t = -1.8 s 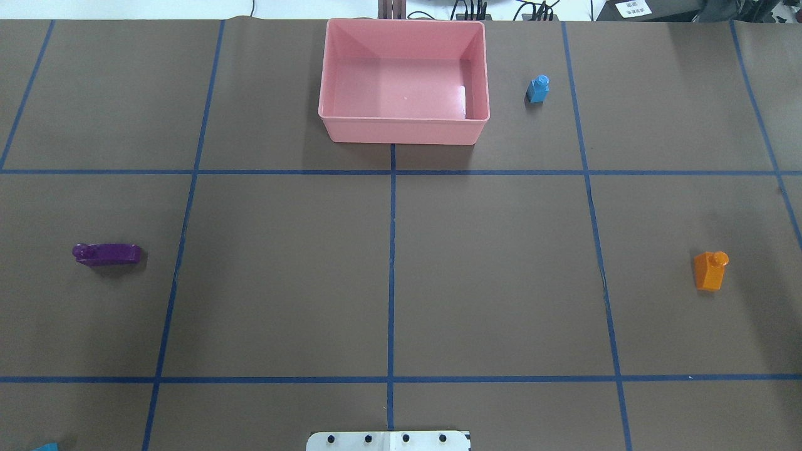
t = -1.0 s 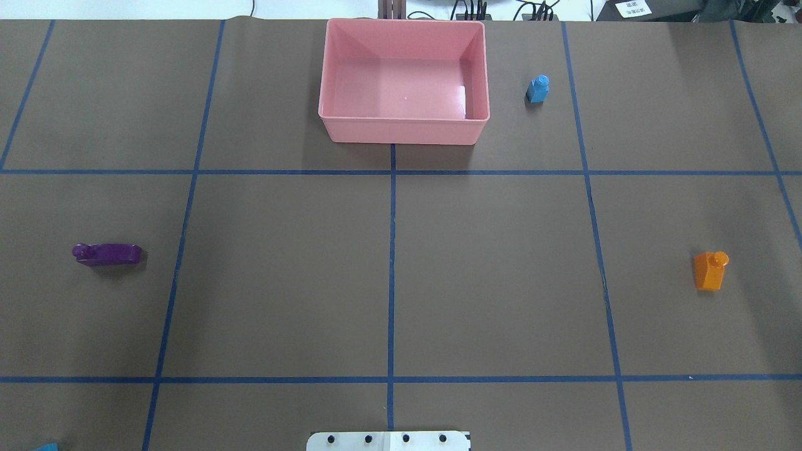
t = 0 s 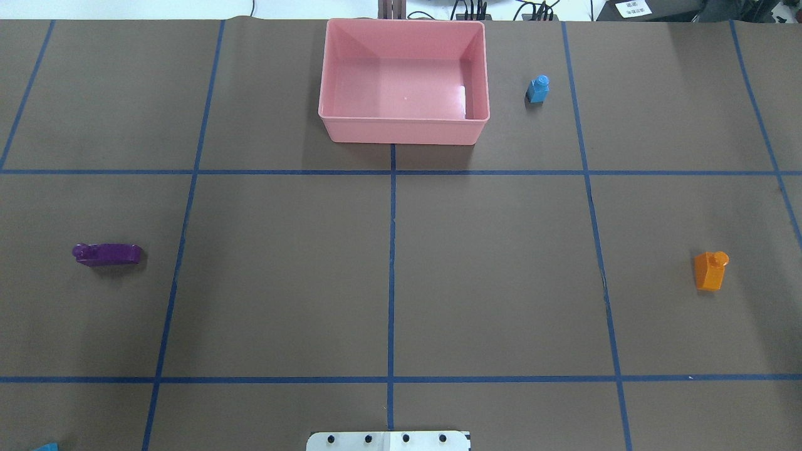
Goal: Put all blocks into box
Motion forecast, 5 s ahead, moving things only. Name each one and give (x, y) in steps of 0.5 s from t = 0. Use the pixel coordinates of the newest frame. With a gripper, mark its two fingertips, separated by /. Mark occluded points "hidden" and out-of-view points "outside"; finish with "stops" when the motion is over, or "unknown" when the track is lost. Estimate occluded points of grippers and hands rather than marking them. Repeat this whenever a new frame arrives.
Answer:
orange block: (710, 271) (710, 271) (710, 271) (710, 271) (699, 258) (675, 231) (649, 203) (536, 106) (458, 81) (426, 84) (419, 97)
purple block: (107, 254) (107, 254) (107, 254) (107, 254) (107, 254) (107, 254) (107, 254) (107, 254) (106, 270) (104, 281) (102, 279)
robot's left gripper: outside outside outside (2, 184)/(42, 200) (37, 195)/(74, 216) (63, 206)/(88, 238) (83, 228)/(97, 266) (95, 240)/(104, 279) (102, 248)/(110, 287) (114, 242)/(121, 278) (108, 245)/(116, 281)
robot's right gripper: outside outside (719, 221)/(764, 219) (690, 245)/(735, 244) (688, 264)/(733, 263) (687, 265)/(709, 266) (636, 197)/(654, 199) (524, 92)/(543, 96) (441, 71)/(457, 77) (421, 79)/(436, 85) (414, 92)/(430, 98)

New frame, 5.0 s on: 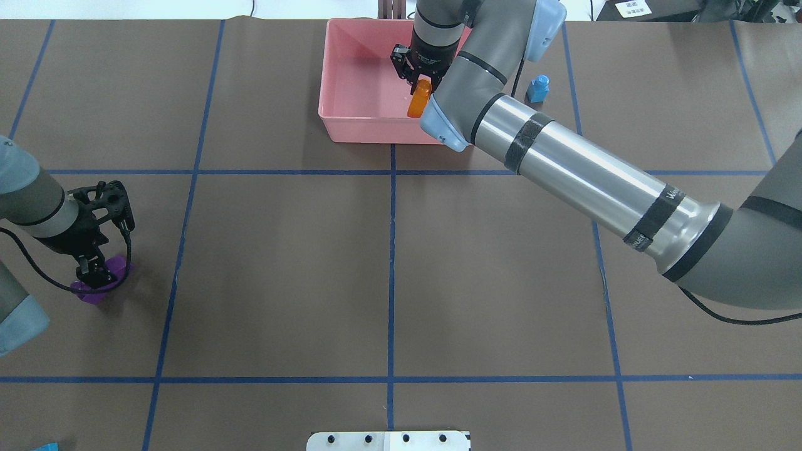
orange block: (419, 98) (398, 103) stops
purple block: (102, 279) (89, 272) (129, 225) (232, 121) (308, 52) (344, 37) (360, 59) (358, 88) stops
small blue block: (538, 89) (538, 89) hidden hidden (538, 89) (538, 89) (538, 89) (542, 68) (499, 49) (439, 84) (417, 111)
robot's left gripper: (107, 246)/(115, 281) (101, 265)/(104, 279) (140, 216)/(149, 230) (248, 103)/(263, 111) (307, 30)/(324, 33) (342, 22)/(359, 24) (351, 22)/(380, 25) outside/(389, 1) (254, 45)/(299, 47) (122, 150)/(161, 166) (13, 247)/(49, 274)
robot's right gripper: (414, 93)/(429, 99) (408, 79)/(441, 92) (467, 58)/(510, 72) (524, 66)/(566, 74) (534, 75)/(574, 82) (525, 81)/(565, 88) (522, 89)/(556, 95) (533, 77)/(548, 80) (496, 42)/(512, 48) (428, 75)/(445, 80) (407, 73)/(452, 89)

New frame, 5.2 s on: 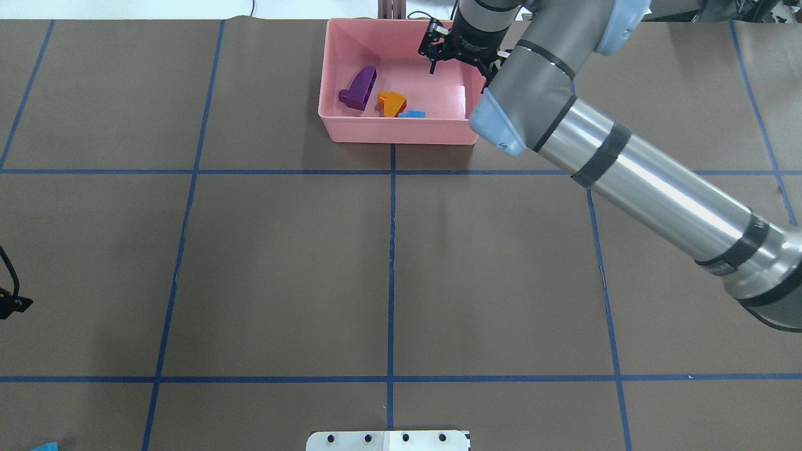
long blue block: (46, 447) (46, 447) (46, 447) hidden (46, 447) (46, 447) (64, 427) (127, 353) (190, 279) (260, 170) (344, 62)
robot's left gripper: outside/(31, 304) (4, 324)/(32, 359) (23, 371)/(50, 409) (33, 411)/outside (12, 443)/outside outside outside outside (178, 316)/(192, 325) (252, 154)/(270, 158) (336, 40)/(355, 39)
robot's right gripper: (437, 73)/(484, 91) (591, 138)/(644, 148) (697, 208)/(752, 205) (741, 233)/(795, 223) (779, 258)/outside outside outside outside outside outside outside

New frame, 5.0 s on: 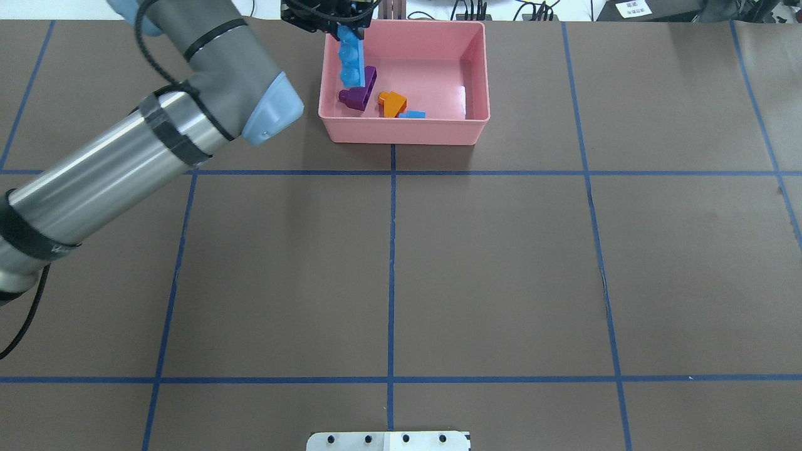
small blue block: (412, 115) (415, 116) (429, 118) stops
long blue block: (351, 55) (381, 48) (388, 76) stops
green block: hidden hidden hidden (794, 163) (648, 94) (506, 62) (445, 67) (460, 83) stops
robot's left gripper: (341, 36)/(360, 35) (372, 27)/(389, 26) (363, 38)/(409, 34) (322, 56)/(370, 50) (210, 83)/(255, 82) (90, 86)/(134, 97) outside/(36, 110) outside outside outside outside
robot's right gripper: outside outside outside outside (636, 86)/(655, 93) (495, 57)/(512, 64) (436, 63)/(453, 69) (449, 54)/(493, 73) (614, 75)/(661, 92) outside outside

